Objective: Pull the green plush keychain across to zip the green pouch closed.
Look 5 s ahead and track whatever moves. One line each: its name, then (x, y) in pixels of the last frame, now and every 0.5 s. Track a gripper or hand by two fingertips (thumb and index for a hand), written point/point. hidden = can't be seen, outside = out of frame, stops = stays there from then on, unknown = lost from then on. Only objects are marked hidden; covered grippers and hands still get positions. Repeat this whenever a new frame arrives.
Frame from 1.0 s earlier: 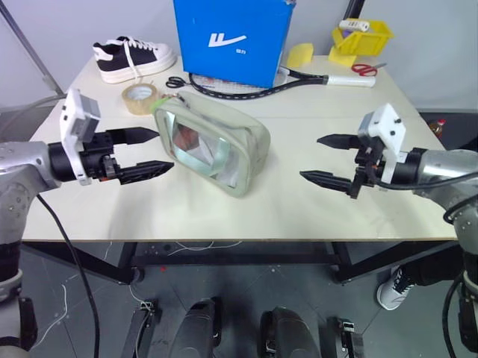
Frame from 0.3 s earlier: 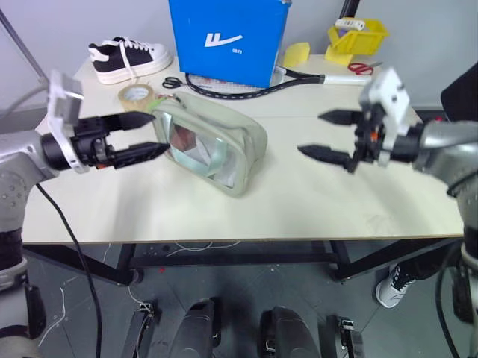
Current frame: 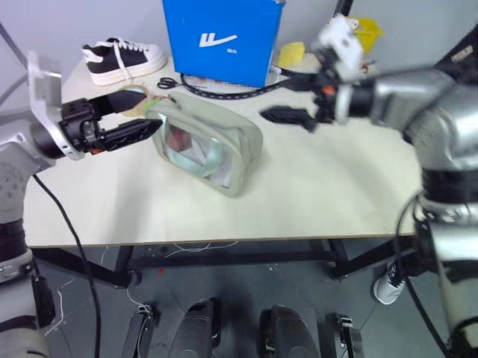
green pouch with clear window: (205, 144) (207, 143) (206, 143) (222, 155) (230, 159) (233, 160) (236, 160) stops
green plush keychain: (152, 104) (154, 104) (148, 114) (160, 134) (165, 142) (168, 141) (170, 139) (171, 140) (214, 113) (223, 120) (225, 122)
left gripper: (147, 95)/(163, 122) (139, 134)/(152, 165) (143, 134)/(155, 166) (145, 133)/(157, 164) (149, 133)/(161, 164) (152, 136)/(165, 163) (164, 137)/(173, 154) (162, 145)/(167, 150) (205, 113)/(211, 119) (185, 121)/(194, 149) (184, 148)/(189, 153)
right gripper: (279, 84)/(259, 113) (200, 95)/(189, 133) (208, 119)/(204, 129) (231, 139)/(231, 163) (254, 141)/(254, 170) (279, 150)/(275, 160) (283, 148)/(278, 157) (283, 148)/(279, 157) stops
human hand: outside outside outside (471, 128)/(476, 134) outside (420, 95)/(424, 98) outside (455, 131)/(465, 136) outside outside (453, 131)/(463, 139)

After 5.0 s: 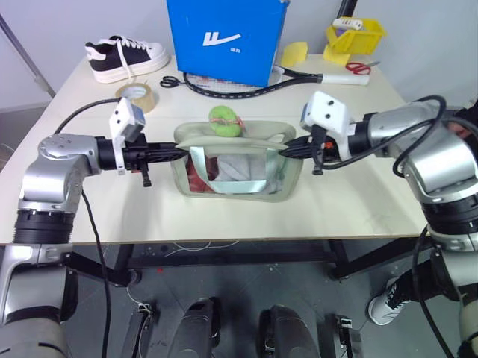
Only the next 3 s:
green plush keychain: (225, 122) (226, 123) (232, 118) (265, 129) (325, 169) (324, 167) (303, 166)
right gripper: (283, 145)/(279, 153) (249, 93)/(238, 131) (235, 111)/(229, 129) (268, 127)/(264, 135) (327, 165)/(324, 173) (321, 162)/(319, 169) (332, 133)/(314, 153)
human hand: (453, 131)/(463, 139) outside (433, 126)/(426, 129) (439, 133)/(433, 137) outside (459, 141)/(454, 145) outside

